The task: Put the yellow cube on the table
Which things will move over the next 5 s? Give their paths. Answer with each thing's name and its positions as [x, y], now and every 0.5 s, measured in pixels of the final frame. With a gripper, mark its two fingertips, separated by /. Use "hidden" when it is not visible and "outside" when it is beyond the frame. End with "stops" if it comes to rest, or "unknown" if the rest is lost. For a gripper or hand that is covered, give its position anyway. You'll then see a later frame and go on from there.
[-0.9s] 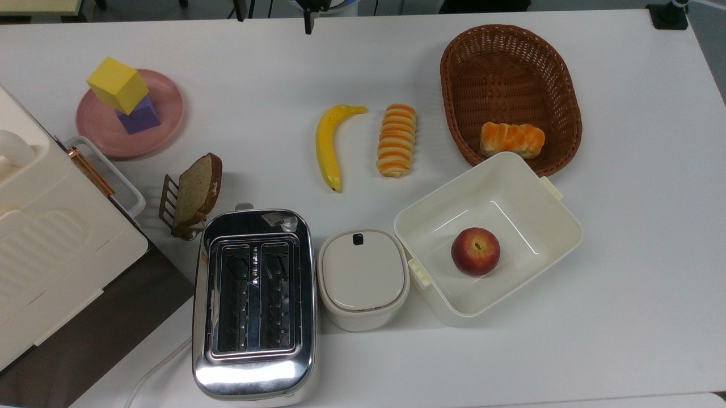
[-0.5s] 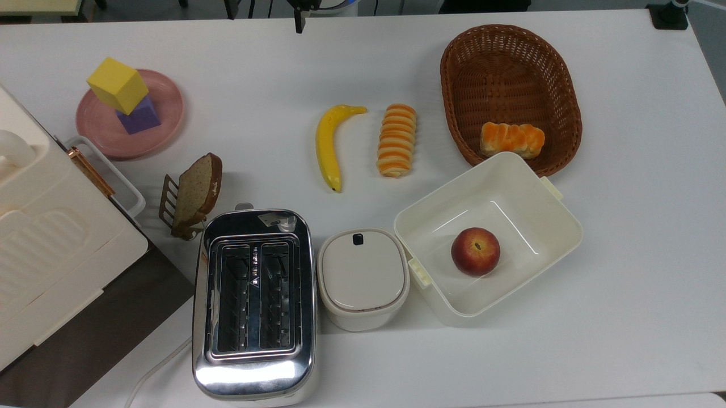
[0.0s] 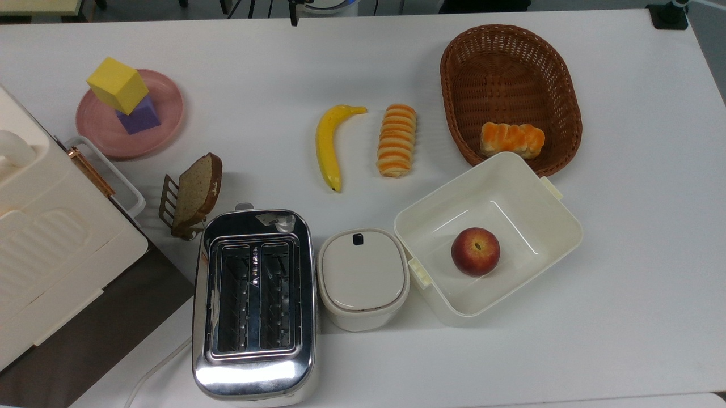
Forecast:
gripper: [228, 8]/[291, 19] [229, 9]/[292, 19] [223, 10]/[284, 22] outside/[181, 3] [85, 24]/[125, 51] [96, 53]/[135, 77] [106, 55]/[145, 79] [92, 46]/[128, 72] [93, 60]/[129, 85] [94, 63]/[129, 88] [97, 66]/[132, 91]

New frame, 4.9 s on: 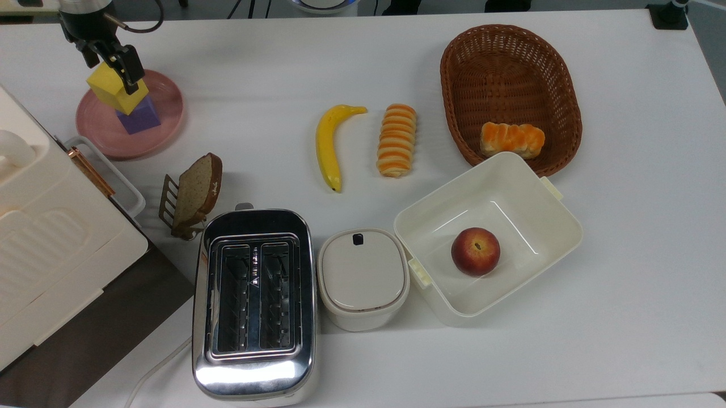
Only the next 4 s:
yellow cube: [118, 86] [119, 87] [118, 87] [126, 75] [203, 94] [243, 126] [255, 135] [258, 161] [258, 171]
gripper: [96, 65]/[132, 90] [101, 71]/[133, 93] [105, 76]/[128, 92] [103, 64]/[129, 79] [182, 86]/[214, 95] [226, 125]/[260, 131] [242, 135]/[275, 140] [229, 130]/[282, 137] [211, 84]/[267, 91]

